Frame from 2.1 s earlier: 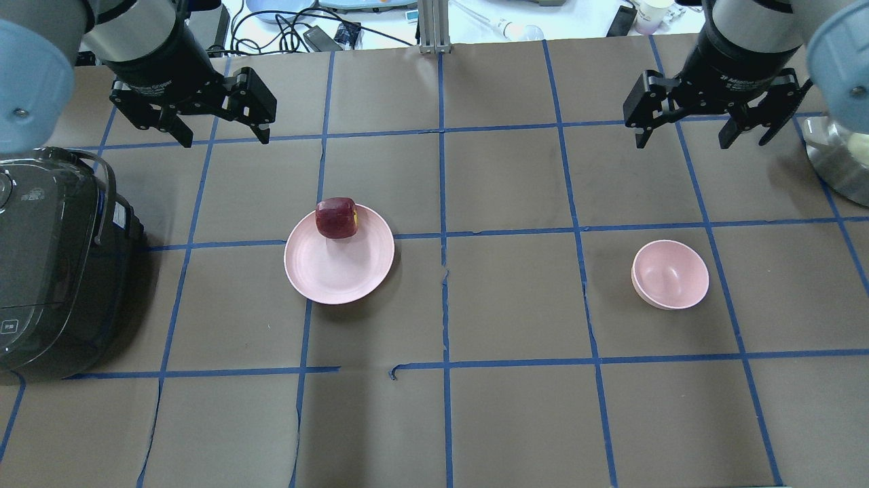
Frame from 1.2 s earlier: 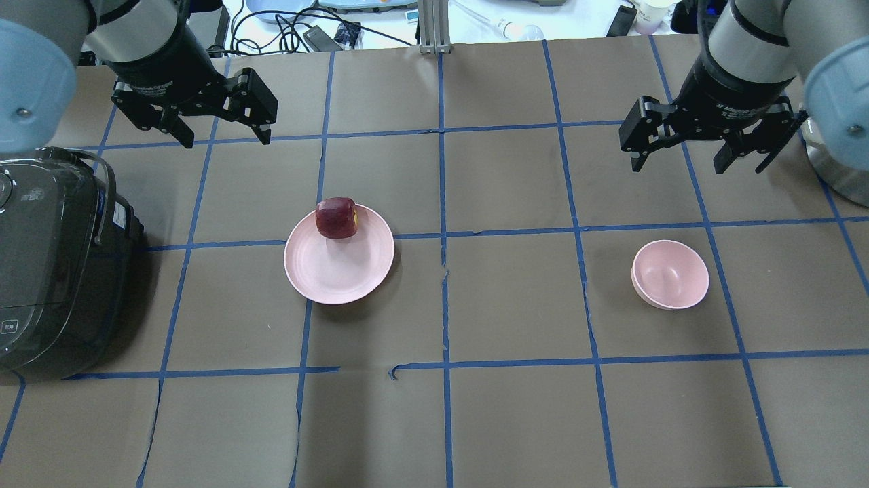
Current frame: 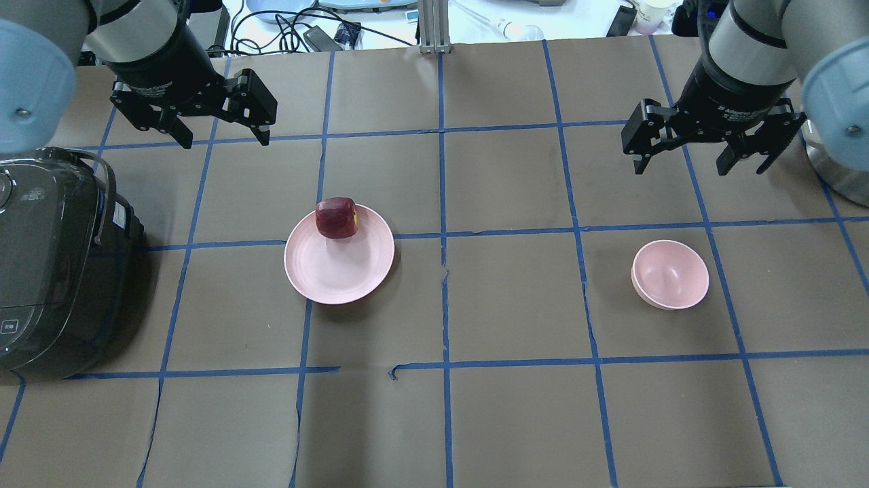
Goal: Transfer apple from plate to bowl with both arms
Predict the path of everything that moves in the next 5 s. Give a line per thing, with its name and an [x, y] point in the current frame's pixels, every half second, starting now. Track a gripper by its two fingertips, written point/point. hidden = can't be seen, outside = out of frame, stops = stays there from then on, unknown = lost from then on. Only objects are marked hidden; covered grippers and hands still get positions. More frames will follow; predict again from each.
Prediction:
red apple: [337, 218] [337, 218] [337, 218] [337, 218] [337, 218] [337, 218] [336, 219] [333, 215] [329, 205] [320, 197] [311, 192]
small pink bowl: [669, 274] [669, 274] [669, 274] [669, 274] [669, 274] [669, 274] [669, 274] [668, 275] [656, 274] [620, 262] [557, 256]
robot's left gripper: [195, 143]/[265, 139] [189, 125]/[260, 120] [209, 124]/[276, 120] [266, 138]/[324, 131] [297, 183]/[347, 177] [308, 212]/[355, 205] [312, 221]/[358, 215] [319, 221]/[354, 217] [313, 205]/[350, 200] [302, 196]/[340, 191] [294, 192]/[333, 188]
robot's right gripper: [640, 166]/[716, 168] [640, 167]/[716, 168] [640, 165]/[716, 166] [639, 165]/[713, 167] [658, 183]/[725, 182] [683, 234]/[740, 232] [676, 273]/[728, 270] [673, 284]/[713, 282] [689, 287]/[695, 286] [665, 274]/[669, 274] [578, 267]/[581, 268]

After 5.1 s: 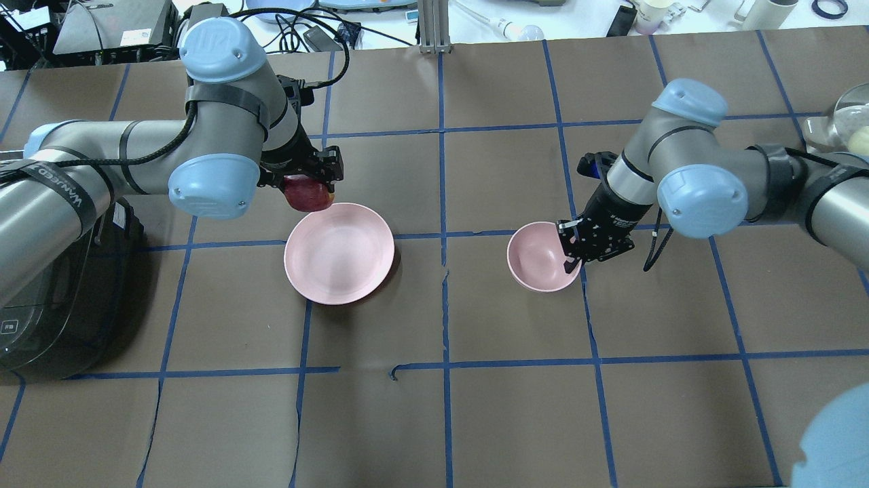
red apple: [310, 191] [305, 187] [323, 188] [343, 189] [398, 211] [466, 240] [505, 264] [521, 273] [524, 277] stops
small pink bowl: [545, 256] [527, 266] [523, 271] stops
robot's left gripper: [292, 192]/[331, 188] [287, 188]/[326, 185] [297, 187]/[337, 183] [322, 189]/[362, 183] [370, 205]/[411, 196] [444, 240]/[485, 229] [482, 264]/[522, 255] [495, 273]/[534, 263] [498, 272]/[537, 263] [498, 273]/[536, 264] [489, 265]/[536, 257]
robot's right gripper: [570, 268]/[573, 269] [552, 278]/[555, 278] [544, 288]/[547, 288] [544, 279]/[562, 282] [571, 212]/[626, 219] [607, 166]/[674, 170] [626, 164]/[697, 168] [641, 165]/[714, 166] [633, 162]/[706, 164] stops

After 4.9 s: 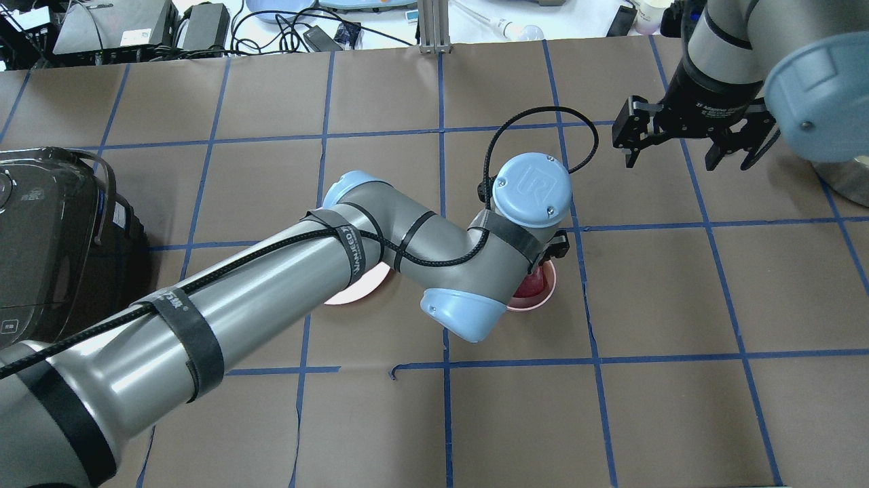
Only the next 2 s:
robot's left gripper: [491, 267]/[536, 258] [464, 241]/[517, 231] [372, 197]/[428, 190] [246, 165]/[311, 157] [160, 136]/[233, 125]
robot's right gripper: [631, 161]/[704, 163] [629, 158]/[702, 161] [622, 157]/[697, 160] [598, 159]/[672, 162] [601, 159]/[675, 162]

